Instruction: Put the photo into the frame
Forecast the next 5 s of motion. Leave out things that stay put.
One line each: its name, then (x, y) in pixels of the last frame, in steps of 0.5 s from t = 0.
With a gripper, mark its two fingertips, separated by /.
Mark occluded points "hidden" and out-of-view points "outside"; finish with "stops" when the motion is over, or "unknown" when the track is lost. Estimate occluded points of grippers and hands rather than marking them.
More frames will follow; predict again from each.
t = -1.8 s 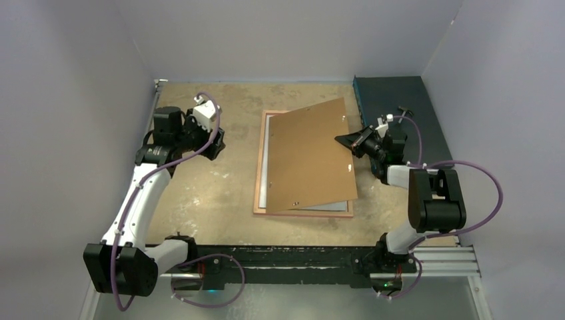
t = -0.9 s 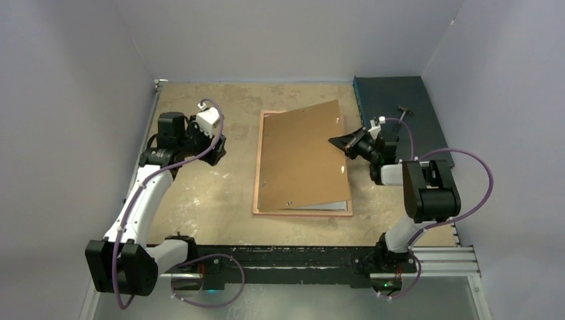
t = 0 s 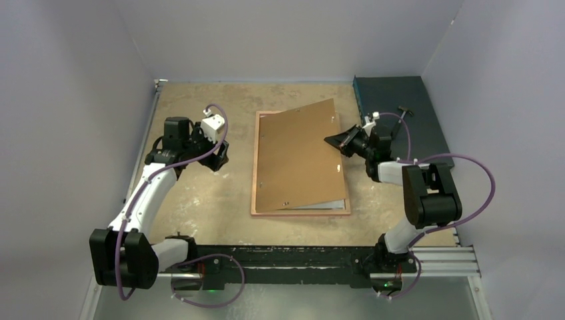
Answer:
brown backing board: (299, 156) (298, 156) (300, 156) (301, 155) (299, 154) (297, 154) (294, 155) (291, 156) (289, 156) stops
wooden picture frame: (300, 163) (299, 163) (299, 163) (299, 163) (299, 162) (297, 162) (294, 162) (291, 161) stops
white photo sheet: (300, 162) (299, 162) (299, 162) (299, 162) (299, 161) (297, 161) (294, 161) (291, 161) (289, 161) (288, 160) hidden
robot's left gripper: (212, 147)/(228, 159) (212, 147)/(228, 159) (213, 148)/(228, 160) (215, 150)/(230, 161) (217, 152)/(232, 163) (217, 152)/(232, 163) (226, 169)/(239, 179) (232, 166)/(244, 177) (230, 166)/(242, 177) (231, 165)/(243, 176) (227, 162)/(239, 172)
robot's right gripper: (326, 139)/(326, 139) (326, 138)/(326, 138) (326, 135)/(326, 135) (328, 136)/(328, 136) (325, 136)/(325, 136) (323, 136)/(323, 136) (320, 138)/(320, 138) (318, 141)/(318, 141) (309, 134)/(316, 138) (304, 145)/(326, 150) (306, 147)/(329, 150)

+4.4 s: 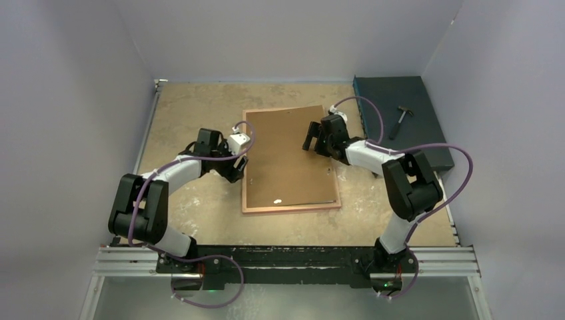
robot's left gripper: (231, 164)/(243, 176) (228, 162)/(240, 173) (225, 158)/(237, 167) (233, 161)/(242, 166) (239, 167)/(243, 169) stops
robot's right gripper: (304, 146)/(325, 151) (305, 147)/(329, 150) (301, 140)/(322, 143) (286, 142)/(288, 142) (257, 184)/(258, 184) (253, 186)/(256, 185) (249, 183)/(252, 182) (246, 181)/(249, 181) (244, 182)/(246, 182) (248, 182)/(254, 182) (245, 182)/(253, 181)

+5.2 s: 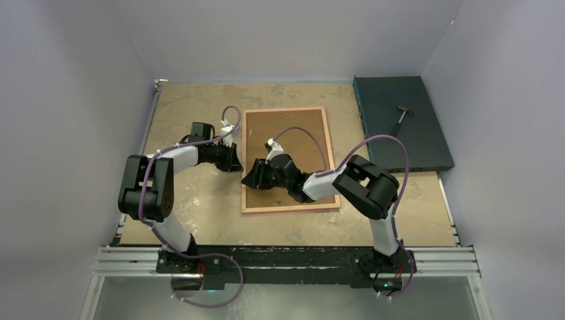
robot's left gripper: (243, 169)/(243, 169) (243, 169)/(243, 169) (243, 169)/(243, 169) (242, 172)/(243, 172) (237, 150)/(246, 154) (240, 141)/(247, 142) (243, 143)/(244, 143) (245, 153)/(246, 153) stops
robot's right gripper: (242, 181)/(250, 180) (241, 180)/(249, 180) (240, 181)/(247, 181) (244, 182)/(254, 181) (262, 162)/(275, 162) (268, 151)/(283, 153) (256, 142)/(270, 143) (246, 137)/(260, 139) (244, 135)/(257, 137) stops

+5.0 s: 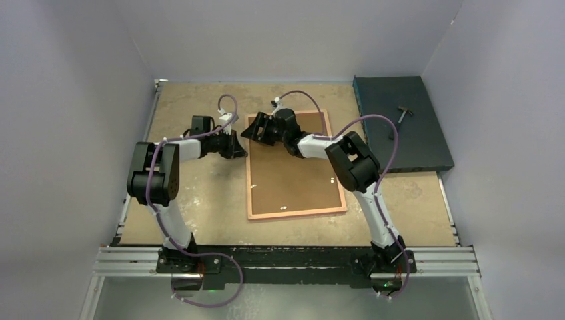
robot's left gripper: (246, 155)/(247, 155) (246, 154)/(247, 154) (245, 156)/(246, 157) (241, 137)/(246, 137) stops

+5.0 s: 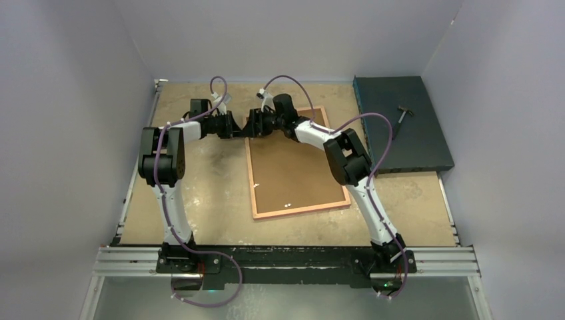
brown backing board: (293, 161) (293, 161) (293, 161) (293, 161) (293, 161) (293, 161) (291, 163) (290, 164) (288, 166) (282, 170) (272, 166)
wooden picture frame: (293, 162) (293, 162) (293, 162) (293, 162) (293, 162) (293, 162) (291, 163) (290, 164) (288, 166) (282, 170) (272, 166)
robot's left gripper: (245, 135)/(245, 135) (245, 135)/(245, 135) (245, 135)/(245, 135) (245, 135)/(245, 135) (245, 135)/(245, 135) (245, 135)/(245, 135) (236, 135)/(242, 135) (246, 93)/(256, 97) (256, 114)/(260, 117) (241, 130)/(243, 132) (214, 151)/(216, 153)
robot's right gripper: (240, 136)/(250, 134) (244, 137)/(253, 135) (243, 140)/(251, 137) (242, 140)/(250, 137) (242, 142)/(249, 138) (242, 143)/(248, 139) (234, 148)/(245, 141) (270, 168)/(287, 167) (301, 216)/(316, 220) (301, 212)/(319, 218) (305, 176)/(324, 180)

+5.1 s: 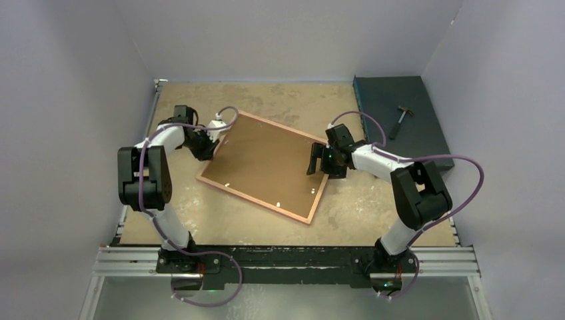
brown backing board: (269, 165) (272, 172) (272, 173) (275, 174) stops
wooden picture frame: (269, 165) (272, 172) (272, 173) (275, 174) stops
robot's left gripper: (213, 158)/(215, 161) (213, 180)/(216, 185) (206, 165)/(210, 167) (214, 172)/(215, 172) (217, 177)/(218, 177) (217, 177)/(218, 177) (217, 177)/(218, 177) (217, 177)/(218, 177) (217, 177)/(218, 177) (212, 171)/(214, 172) (208, 184)/(210, 186)
robot's right gripper: (307, 173)/(326, 177) (311, 163)/(332, 166) (268, 150)/(285, 152) (229, 162)/(243, 165) (223, 170)/(236, 173) (215, 169)/(228, 172) (214, 169)/(226, 172) (211, 170)/(223, 173) (210, 169)/(222, 172) (227, 159)/(244, 161) (320, 145)/(340, 153)

